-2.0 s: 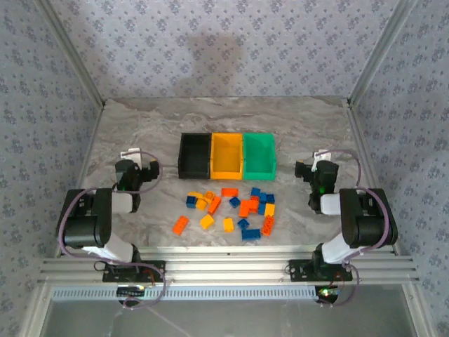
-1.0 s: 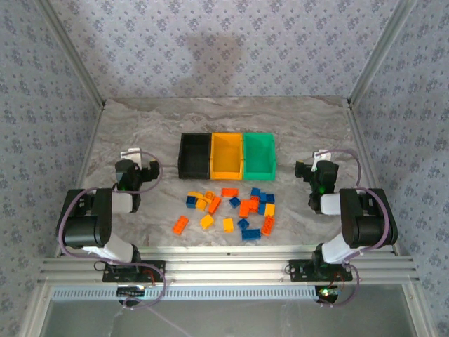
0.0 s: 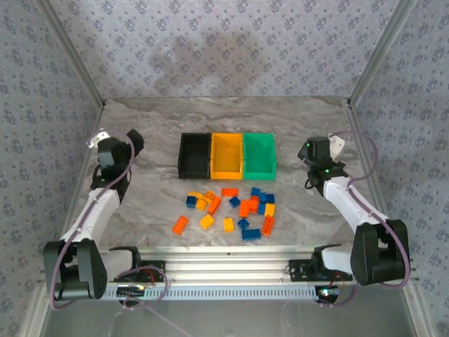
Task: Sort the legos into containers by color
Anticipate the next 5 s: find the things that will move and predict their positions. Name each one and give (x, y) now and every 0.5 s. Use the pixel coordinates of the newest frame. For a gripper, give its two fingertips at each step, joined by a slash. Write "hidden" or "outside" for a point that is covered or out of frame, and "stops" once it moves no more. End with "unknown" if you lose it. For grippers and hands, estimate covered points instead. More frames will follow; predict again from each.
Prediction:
orange lego brick: (267, 225) (267, 225) (267, 225) (266, 214) (263, 187) hidden hidden hidden (261, 154) stops
robot's left gripper: (114, 150)/(133, 134) (146, 160)/(161, 146) (155, 190)/(172, 179) (154, 193)/(171, 182) (155, 194)/(173, 182) (158, 196)/(177, 185) (163, 198)/(182, 190) (177, 199)/(196, 199) (181, 199)/(193, 199) (181, 195)/(188, 195) (185, 149)/(193, 148)
robot's right gripper: (310, 149)/(332, 163) (280, 178)/(302, 187) (263, 218)/(284, 221) (269, 224)/(280, 225) (264, 204)/(271, 205) (257, 153)/(264, 154) (249, 149)/(266, 152) (246, 160)/(266, 162) (251, 160)/(271, 164) (254, 161)/(274, 164) (259, 167)/(279, 171)

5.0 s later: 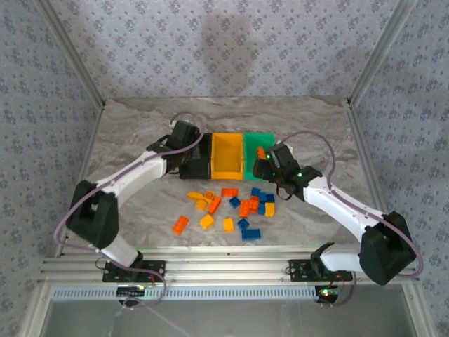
yellow lego brick: (269, 210) (269, 210) (269, 210) (269, 210) (269, 210) (274, 211) hidden hidden (193, 166) stops
robot's left gripper: (186, 149)/(193, 148) (191, 145)/(198, 145) (213, 141)/(220, 141) (220, 147)/(234, 147) (212, 153)/(235, 153) (192, 177)/(215, 176) (183, 183)/(207, 182) (170, 194)/(194, 191) (158, 201)/(183, 196) (160, 204)/(184, 199) (169, 225)/(189, 224)
robot's right gripper: (259, 167)/(279, 171) (263, 169)/(283, 174) (267, 171)/(287, 176) (269, 176)/(288, 183) (266, 205)/(283, 209) (273, 207)/(288, 211) (276, 210)/(285, 212) (238, 179)/(245, 178) (192, 157)/(199, 156) (189, 155)/(206, 154) (214, 166)/(232, 166)

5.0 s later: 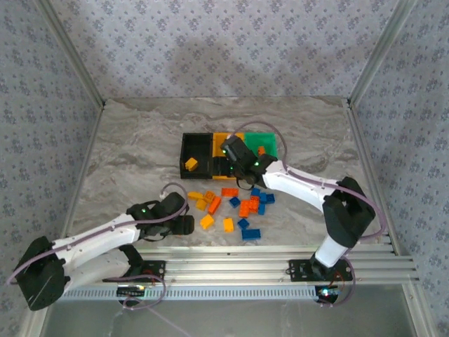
robot's left gripper: (169, 224)/(189, 224) (170, 228)/(183, 229) (176, 225)/(183, 226) (220, 175)/(226, 176) (262, 147)/(268, 148) (261, 150)/(272, 153) (244, 148)/(268, 154) (202, 183)/(226, 186) (188, 184)/(212, 186) (181, 186)/(206, 187) (177, 191)/(202, 191)
robot's right gripper: (213, 166)/(232, 166) (226, 170)/(244, 171) (242, 173)/(261, 176) (267, 181)/(284, 187) (273, 186)/(290, 193) (275, 189)/(293, 196) (272, 192)/(289, 199) (271, 194)/(284, 199) (280, 192)/(294, 198) (272, 192)/(283, 196) (277, 193)/(287, 197)

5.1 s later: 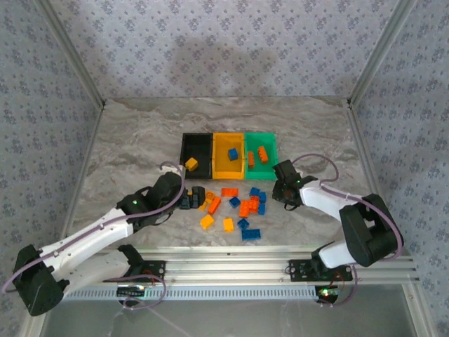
yellow lego brick: (208, 197) (208, 197) (208, 197) (208, 197) hidden hidden hidden hidden (201, 156) (194, 154) (194, 154)
robot's left gripper: (175, 191)/(200, 191) (164, 198)/(189, 196) (161, 200)/(186, 197) (169, 203)/(194, 202) (190, 195)/(209, 196) (203, 190)/(216, 193) (205, 191)/(211, 193) (191, 151)/(199, 151) (195, 147)/(210, 146) (195, 149)/(220, 149) (175, 191)/(199, 189)
robot's right gripper: (278, 194)/(286, 196) (237, 165)/(244, 166) (223, 155)/(235, 156) (223, 155)/(241, 157) (235, 171)/(253, 173) (249, 175)/(267, 179) (252, 173)/(270, 177) (256, 175)/(273, 180) (258, 178)/(277, 183) (262, 197)/(280, 202) (259, 204)/(272, 207)

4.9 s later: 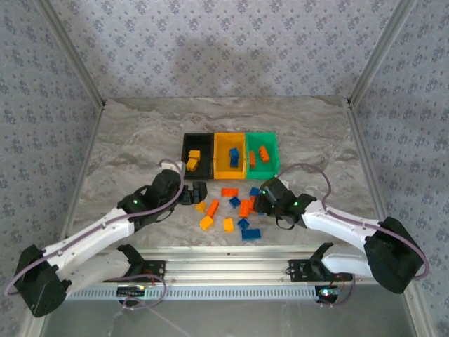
blue lego brick: (262, 209) hidden hidden hidden (222, 157) stops
robot's left gripper: (179, 186)/(203, 185) (171, 196)/(195, 193) (170, 196)/(194, 192) (166, 198)/(190, 194) (163, 201)/(187, 198) (174, 202)/(197, 200) (187, 206)/(203, 207) (192, 204)/(200, 205) (192, 188)/(200, 188) (193, 153)/(200, 153) (191, 151)/(210, 150)
robot's right gripper: (258, 204)/(273, 207) (263, 207)/(272, 209) (266, 207)/(272, 208) (234, 163)/(239, 163) (223, 149)/(235, 150) (222, 154)/(240, 154) (237, 167)/(255, 169) (240, 166)/(258, 168) (243, 169)/(261, 172) (248, 172)/(266, 175) (250, 179)/(268, 183)

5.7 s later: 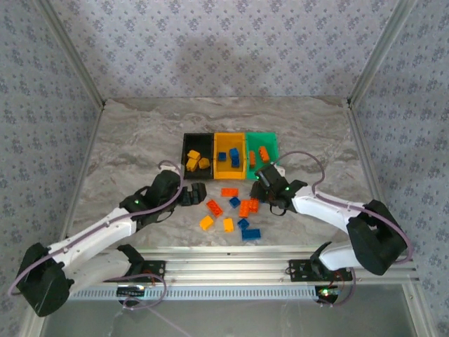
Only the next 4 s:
robot's left gripper: (179, 190)/(202, 188) (173, 194)/(197, 191) (172, 195)/(196, 192) (170, 200)/(193, 197) (171, 203)/(194, 201) (187, 212)/(208, 217) (196, 222)/(211, 229) (201, 221)/(208, 224) (190, 180)/(198, 180)
robot's right gripper: (257, 191)/(270, 194) (262, 195)/(268, 196) (253, 179)/(257, 179) (226, 156)/(230, 156) (221, 150)/(236, 151) (230, 162)/(248, 164) (240, 163)/(258, 166) (245, 162)/(263, 166) (247, 167)/(265, 171)

